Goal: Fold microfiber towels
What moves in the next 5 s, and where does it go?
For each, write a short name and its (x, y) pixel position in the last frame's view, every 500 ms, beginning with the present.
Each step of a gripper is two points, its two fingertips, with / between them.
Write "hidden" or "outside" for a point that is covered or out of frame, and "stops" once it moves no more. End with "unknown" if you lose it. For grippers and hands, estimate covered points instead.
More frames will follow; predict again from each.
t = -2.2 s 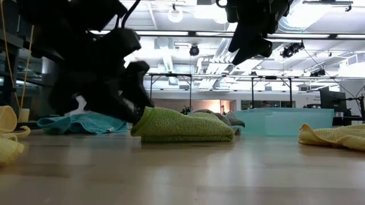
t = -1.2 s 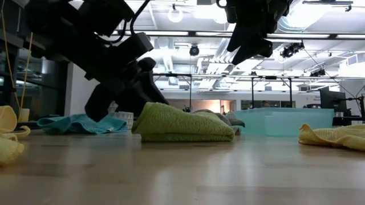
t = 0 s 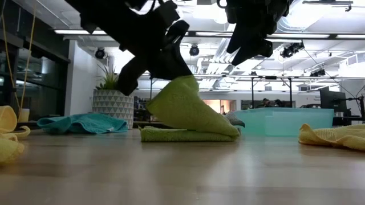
green microfiber towel: (188, 114) (182, 110) (177, 111) (177, 115) (176, 121) (175, 124) stops
robot's left gripper: (194, 84)/(194, 84) (187, 80)/(187, 80) (181, 75)/(181, 75) (182, 85)/(182, 85) (182, 84)/(180, 85) (168, 85)/(162, 79) (146, 98)/(147, 99) (156, 110)/(152, 119) (164, 115)/(161, 123) (158, 118)/(153, 127) (156, 123)/(152, 131)

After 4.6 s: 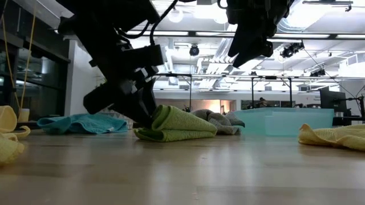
green microfiber towel: (176, 125) (176, 125) (178, 121) (186, 112) (189, 108) (200, 107) (210, 108) (200, 128) stops
robot's left gripper: (158, 120)/(153, 129) (156, 122)/(152, 130) (166, 109)/(165, 110) (194, 83)/(194, 83) (194, 82)/(194, 82) (223, 55)/(223, 55) (235, 67)/(237, 69) (217, 38)/(221, 41) (169, 49)/(170, 44) (154, 97)/(151, 99) (170, 119)/(169, 122)
robot's right gripper: (230, 58)/(234, 67) (229, 58)/(234, 67) (229, 58)/(234, 67) (229, 58)/(234, 67) (229, 52)/(234, 64) (243, 35)/(246, 48) (243, 29)/(246, 43) (243, 30)/(245, 43) (237, 28)/(240, 41) (224, 38)/(227, 50) (223, 39)/(226, 51)

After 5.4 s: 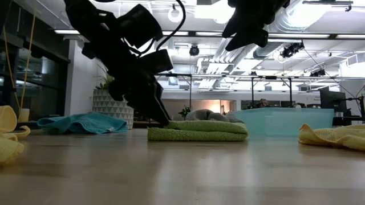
green microfiber towel: (199, 131) (203, 126) (216, 116) (226, 122) (221, 124) (215, 127) (198, 128) (166, 127) (169, 128) stops
robot's left gripper: (169, 123)/(167, 125) (174, 119)/(174, 119) (223, 64)/(223, 64) (257, 90)/(259, 91) (210, 87)/(208, 89) (174, 121)/(173, 121) (144, 147)/(144, 147) (123, 138)/(123, 138) (128, 135)/(128, 135) stops
robot's right gripper: (223, 39)/(226, 51) (221, 37)/(225, 49) outside/(222, 14) outside/(225, 13) outside/(226, 15) (224, 4)/(227, 18) (217, 20)/(224, 33) (194, 89)/(204, 97) (181, 115)/(187, 118) (199, 128)/(199, 128) (234, 108)/(234, 108)

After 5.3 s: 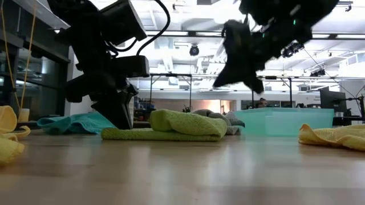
green microfiber towel: (172, 127) (174, 128) (228, 129) (228, 129) (221, 129) (214, 129) (198, 127) (195, 127) (196, 126) (200, 120) (205, 115)
robot's left gripper: (130, 134)/(130, 134) (133, 133)/(133, 133) (130, 134)/(130, 134) (175, 110)/(175, 110) (178, 147)/(178, 147) (149, 147)/(149, 147) (119, 138)/(119, 138) (132, 124)/(132, 124) (132, 123)/(132, 123) (132, 123)/(132, 123) (123, 130)/(123, 130)
robot's right gripper: (213, 88)/(213, 88) (180, 132)/(180, 132) (231, 130)/(231, 130) (225, 116)/(225, 116) (227, 119)/(227, 119) (258, 140)/(258, 140) (259, 95)/(259, 95) (226, 78)/(227, 80) (226, 107)/(219, 109) (231, 121)/(225, 123) (236, 87)/(236, 87)

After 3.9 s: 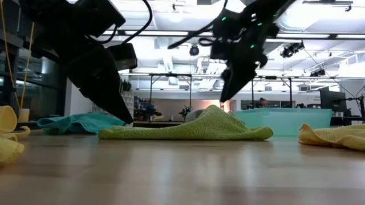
green microfiber towel: (195, 127) (199, 122) (204, 116) (215, 115) (230, 117) (234, 115) (233, 116) (228, 115) (223, 114) (218, 114) (206, 112)
robot's left gripper: (132, 124)/(132, 124) (132, 123)/(132, 123) (126, 128)/(126, 128) (121, 131)/(121, 131) (118, 133)/(118, 133) (114, 135)/(114, 135) (122, 125)/(122, 125) (139, 92)/(139, 92) (147, 129)/(147, 126) (144, 130)/(144, 130) (140, 108)/(140, 108)
robot's right gripper: (227, 100)/(222, 103) (229, 121)/(220, 123) (232, 97)/(232, 97) (261, 82)/(261, 82) (271, 82)/(271, 82) (276, 77)/(276, 77) (269, 79)/(269, 79) (253, 80)/(253, 80) stops

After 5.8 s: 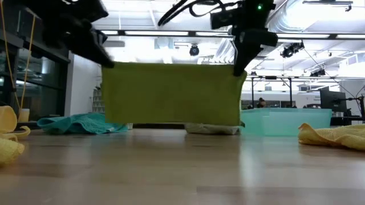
green microfiber towel: (172, 93) (164, 118) (170, 132) (171, 127) (172, 115) (174, 98) (177, 80) (175, 108) (169, 130) (172, 134) (177, 125)
robot's left gripper: (112, 68)/(112, 68) (90, 100)/(90, 100) (39, 132)/(39, 132) (61, 123)/(61, 123) (90, 122)/(90, 122) (119, 53)/(119, 53) (123, 47)/(123, 47) (115, 77)/(115, 77) (79, 123)/(79, 123) (47, 144)/(46, 144) (85, 107)/(85, 107)
robot's right gripper: (237, 76)/(237, 76) (251, 108)/(251, 108) (301, 133)/(301, 133) (270, 113)/(270, 113) (259, 113)/(259, 113) (249, 75)/(249, 75) (240, 71)/(240, 71) (244, 103)/(244, 103) (263, 129)/(263, 129) (307, 137)/(307, 137) (281, 117)/(281, 117)

